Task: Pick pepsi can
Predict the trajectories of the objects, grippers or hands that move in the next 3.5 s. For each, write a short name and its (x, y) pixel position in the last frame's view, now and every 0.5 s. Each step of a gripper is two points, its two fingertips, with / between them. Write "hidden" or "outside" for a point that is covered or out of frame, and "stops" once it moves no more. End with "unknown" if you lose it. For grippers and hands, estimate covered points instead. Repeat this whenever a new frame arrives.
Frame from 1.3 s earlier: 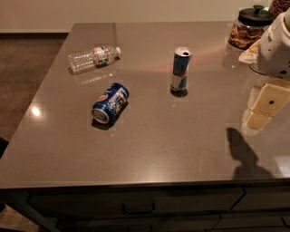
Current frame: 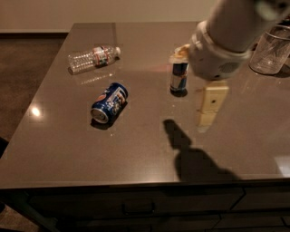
blue Pepsi can: (110, 103) (110, 103) (110, 103) (110, 103) (110, 103) (110, 103) (110, 102) (111, 96)
robot gripper: (170, 61)/(202, 130) (133, 65)/(178, 122) (109, 69)/(160, 116) (94, 76)/(146, 114) (84, 82)/(138, 116) (90, 91)/(129, 117) (96, 94)/(123, 113) (100, 90)/(119, 106)

